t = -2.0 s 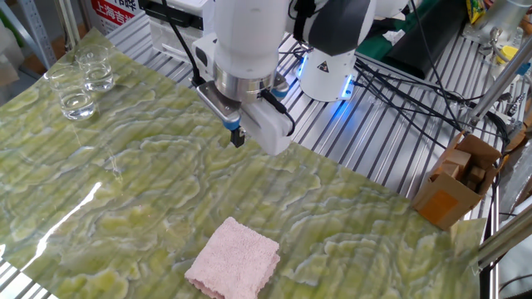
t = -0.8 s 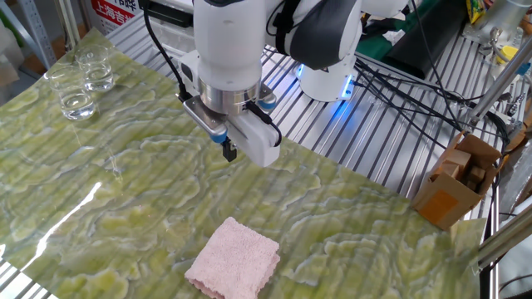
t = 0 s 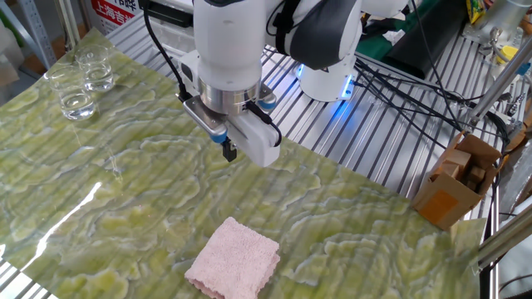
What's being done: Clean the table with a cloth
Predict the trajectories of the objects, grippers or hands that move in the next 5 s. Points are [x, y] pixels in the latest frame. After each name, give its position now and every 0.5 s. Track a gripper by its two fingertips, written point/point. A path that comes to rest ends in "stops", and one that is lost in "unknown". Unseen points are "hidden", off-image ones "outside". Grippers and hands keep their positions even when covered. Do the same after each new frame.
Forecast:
gripper: [228, 157]/[228, 157] [229, 170]/[229, 170] [228, 188]/[228, 188] [227, 197]/[227, 197] [227, 197]/[227, 197] [227, 197]/[227, 197] [212, 192]/[238, 222] [210, 205]/[235, 234] [210, 204]/[236, 234] [211, 214]/[237, 243] [212, 226]/[237, 255]

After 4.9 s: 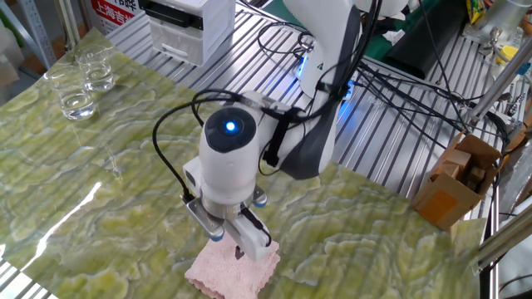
pink cloth: [234, 261] [234, 261] [234, 262] [234, 263] [233, 263] [231, 263] [231, 262] [228, 262] [211, 258] [193, 251] [179, 244]
gripper: [212, 226]/[237, 255] [212, 234]/[236, 263] [210, 241]/[234, 270] [211, 242]/[235, 271] [213, 242]/[236, 271] [213, 242]/[236, 271] [213, 242]/[236, 271] [223, 254]/[227, 258] [207, 248]/[208, 250] [191, 241]/[193, 243] [172, 234]/[174, 235]

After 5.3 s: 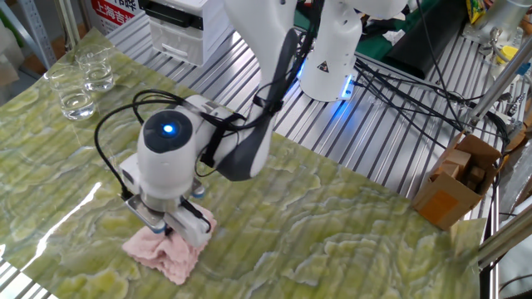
pink cloth: [170, 240] [160, 235] [156, 233] [154, 231] [150, 231] [148, 230] [147, 230] [143, 228] [140, 227] [131, 220] [136, 221]
gripper: [162, 229]/[164, 230] [153, 224]/[155, 226] [148, 222]/[149, 224] [145, 221]/[146, 222] [140, 218]/[142, 219] [140, 220]/[142, 222] [141, 220]/[143, 222] [143, 221]/[144, 222] [133, 215]/[134, 217] [124, 208]/[126, 210] [131, 211]/[132, 213]

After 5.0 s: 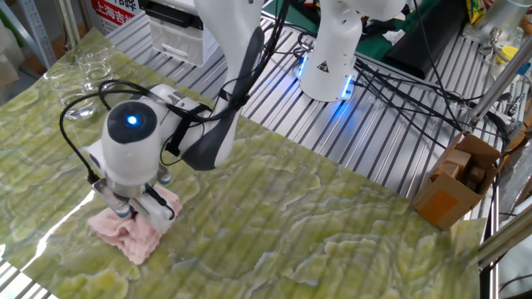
pink cloth: [136, 221] [158, 229] [169, 233] [178, 231] [188, 230] stops
gripper: [131, 211]/[133, 213] [152, 219]/[153, 221] [167, 223]/[168, 225] [183, 220]/[185, 222] [186, 218]/[187, 220] [186, 218]/[188, 220] [186, 218]/[188, 220] [178, 204]/[198, 233] [180, 196]/[201, 225] [182, 178]/[204, 208] [175, 159]/[198, 189]

